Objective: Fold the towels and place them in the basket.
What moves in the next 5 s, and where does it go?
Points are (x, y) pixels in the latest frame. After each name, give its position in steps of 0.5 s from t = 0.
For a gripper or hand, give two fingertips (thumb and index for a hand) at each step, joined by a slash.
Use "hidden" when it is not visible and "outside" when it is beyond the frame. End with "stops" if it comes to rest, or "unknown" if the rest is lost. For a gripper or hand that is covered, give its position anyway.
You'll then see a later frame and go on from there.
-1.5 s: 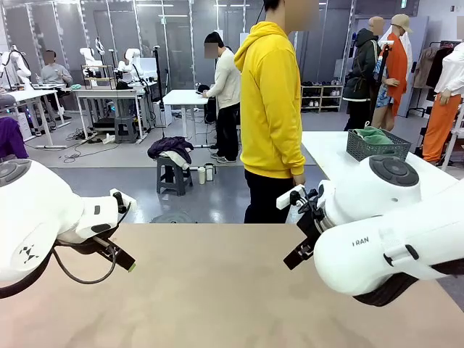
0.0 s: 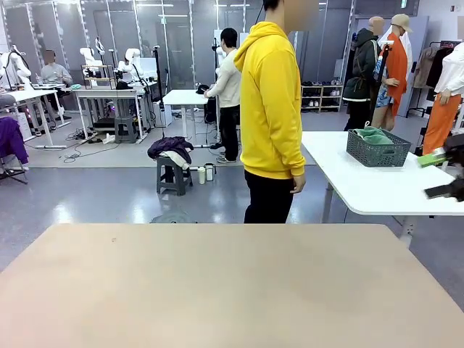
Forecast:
dark plastic basket: (378, 148) (378, 148) (378, 148) (378, 148) (371, 147) (356, 144) (340, 141) (351, 119) (360, 108) (363, 106) (368, 99)
green towel: (373, 138) (373, 138) (373, 138) (373, 138) (367, 137) (354, 136) (340, 134) hidden (352, 118) (355, 122) (336, 132)
green towel: (374, 138) (374, 138) (374, 138) (374, 138) (374, 138) hidden hidden hidden hidden (354, 124) (345, 140)
hand on the left: (301, 189)/(293, 193) (301, 192)/(293, 196) (305, 187)/(297, 191) (338, 161)/(334, 168) (375, 138)/(375, 148) (363, 137)/(361, 147) (352, 136)/(348, 146) (363, 109)/(362, 120) (370, 103)/(370, 111) (375, 105)/(376, 111) (377, 98)/(381, 104)
hand on the right: outside outside outside outside (346, 116)/(352, 119) outside outside (340, 98)/(345, 96) outside outside outside
robot's right gripper: (419, 195)/(411, 166) outside stops

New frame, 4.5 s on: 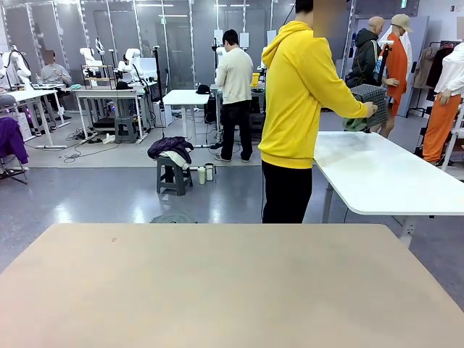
dark plastic basket: (363, 106) (368, 99) (379, 107) (380, 144) (404, 169) (436, 178) stops
green towel: (355, 122) (336, 132) (336, 130) hidden hidden hidden hidden (336, 129) stops
green towel: (354, 124) (345, 140) (345, 140) (345, 140) hidden hidden hidden (345, 140) stops
hand on the left: (375, 105)/(376, 111) (377, 98)/(381, 104) (389, 99)/(391, 107) (372, 143)/(375, 158) (398, 162)/(407, 180) (431, 168)/(438, 185) (375, 174)/(375, 186) (309, 189)/(302, 196) (314, 191)/(305, 198) (310, 196)/(301, 202) (307, 201)/(297, 207)
hand on the right: outside outside (356, 96)/(362, 97) (358, 123)/(364, 127) (350, 136)/(355, 141) (334, 145)/(338, 148) (333, 146)/(336, 150) (341, 140)/(341, 147) (345, 131)/(348, 136) (342, 124)/(344, 129) (339, 117)/(341, 122)

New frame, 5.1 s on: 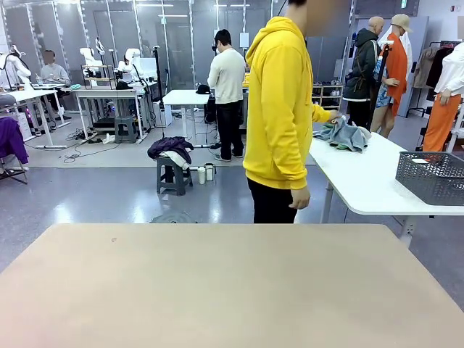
blue-gray towel: (344, 135) (354, 120) (300, 131) (259, 163) (223, 186) (216, 181) (217, 231) (218, 281) (218, 291) stops
hand on the left: (306, 202)/(297, 208) (331, 136)/(328, 144) (302, 115)/(299, 123) (244, 144)/(240, 149) (193, 161)/(188, 166) (173, 148)/(168, 155) (174, 190)/(170, 198) (174, 232)/(171, 242) (168, 229)/(164, 239) (167, 221)/(162, 231) (192, 221)/(188, 230)
hand on the right: (339, 116)/(341, 120) (345, 81)/(350, 79) (316, 87)/(321, 90) (288, 125)/(291, 129) (265, 153)/(267, 158) (265, 149)/(269, 156) (267, 190)/(271, 198) (269, 232)/(272, 239) (263, 214)/(266, 221) (263, 197)/(264, 205) (266, 194)/(267, 202)
robot's right gripper: outside outside outside outside outside outside outside outside outside (463, 165)/(461, 137) (416, 154)/(419, 150)

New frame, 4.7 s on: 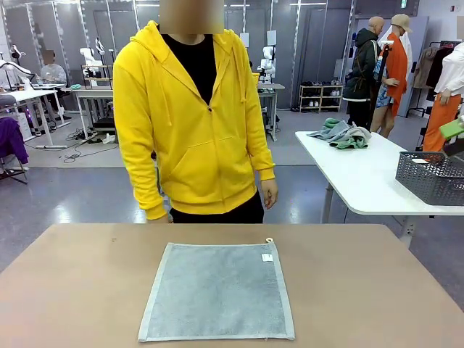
green towel: (336, 129) (336, 129) (336, 129) (336, 129) (336, 130) (340, 133) (344, 119) (335, 119) (340, 120) (349, 120) (357, 120)
green towel: (348, 141) (348, 141) (348, 141) (348, 141) (348, 140) (347, 139) (337, 130) hidden hidden hidden hidden
hand on the left: (171, 222)/(167, 231) (207, 221)/(202, 230) (253, 198)/(244, 205) (288, 193)/(279, 198) (310, 193)/(302, 197) (316, 185)/(309, 191) (330, 150)/(325, 158) (335, 114)/(333, 122) (345, 104)/(345, 112) (358, 100)/(359, 108) (370, 96)/(372, 105)
hand on the right: (267, 200)/(268, 209) (266, 190)/(267, 197) (272, 164)/(276, 170) (298, 140)/(302, 142) (321, 131)/(326, 131) (333, 135)/(338, 134) (339, 105)/(345, 104) (327, 98)/(332, 98) (332, 96)/(337, 97) (341, 93)/(347, 94) (350, 90)/(356, 91)
robot's left gripper: outside outside outside/(21, 211) outside/(23, 214) (15, 258)/(41, 224) (80, 289)/(97, 252) (115, 312)/(128, 274) (134, 322)/(142, 285) (145, 340)/(150, 303) outside/(153, 315) outside/(154, 320)
robot's right gripper: (442, 154)/(439, 134) (403, 163)/(413, 174) (368, 187)/(378, 217) (364, 192)/(375, 223) (349, 204)/(361, 237) (320, 250)/(332, 287) (309, 262)/(323, 301) (290, 280)/(299, 319) (284, 296)/(290, 335) (285, 304)/(289, 343) (284, 311)/outside

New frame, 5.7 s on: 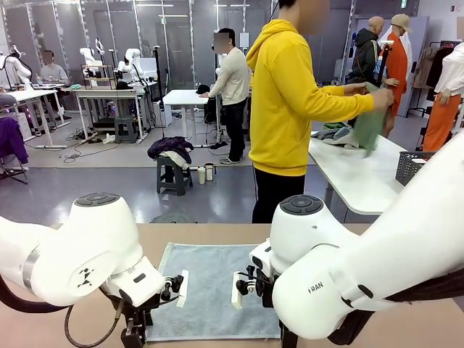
blue-gray towel: (218, 291) (218, 291) (217, 290) (216, 289) (212, 287) (210, 286) (210, 290) (210, 290) (212, 289) (212, 287) (213, 284)
green towel: (370, 120) (373, 136) (348, 161) (346, 160) (347, 161) hidden hidden (347, 152) hidden hidden (320, 141)
hand on the left: (388, 91)/(392, 100) (366, 119)/(366, 128) (350, 152)/(346, 161) (371, 157)/(366, 166) (374, 161)/(368, 170) outside (359, 151)/(358, 158) (345, 140)/(344, 147) outside outside (336, 128)/(334, 138)
hand on the right: (363, 86)/(370, 88) (356, 94)/(362, 96) outside outside outside outside outside outside (316, 144)/(320, 148) (321, 138)/(326, 141) outside
robot's left gripper: (150, 344)/(151, 339) (151, 338)/(151, 336) (152, 337)/(153, 334) (147, 325)/(147, 323) (134, 313)/(135, 311) (132, 295)/(132, 293) (145, 279)/(145, 277) (146, 279)/(146, 277) (158, 268)/(158, 266) (162, 272)/(162, 270) (155, 269)/(155, 268)
robot's right gripper: (283, 333)/(283, 340) (282, 328)/(282, 331) (283, 328)/(283, 331) (285, 321)/(284, 324) (279, 302)/(279, 304) (276, 280)/(275, 283) (268, 279)/(267, 281) (267, 279)/(267, 281) (261, 273)/(261, 275) (264, 266)/(264, 267) (265, 264)/(264, 265)

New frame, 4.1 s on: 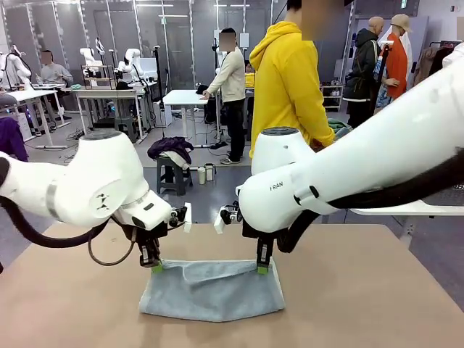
blue-gray towel: (212, 289) (212, 286) (213, 284) (213, 282) stops
green towel: hidden hidden (320, 141) hidden hidden (378, 191) (378, 191) (378, 191) (378, 191) (378, 191) hidden
hand on the left: outside outside (336, 128)/(334, 138) outside outside (390, 192)/(381, 201) outside outside outside outside outside
hand on the right: (316, 144)/(320, 148) (323, 136)/(327, 139) outside outside outside outside outside outside outside outside (336, 129)/(343, 129)
robot's left gripper: (160, 269)/(160, 267) (161, 271)/(161, 269) (156, 268)/(156, 267) (158, 266)/(158, 265) (159, 265)/(161, 253) (159, 264)/(162, 248) (159, 260)/(162, 237) (159, 261)/(162, 238) (162, 254)/(164, 231) (137, 212)/(133, 194) (95, 236)/(87, 215)
robot's right gripper: (262, 271)/(262, 272) (264, 265)/(264, 267) (266, 263)/(265, 265) (267, 265)/(266, 267) (269, 258)/(265, 270) (269, 252)/(264, 267) (269, 241)/(261, 263) (269, 242)/(261, 264) (269, 241)/(261, 263) (282, 229)/(263, 248) (293, 251)/(263, 261)

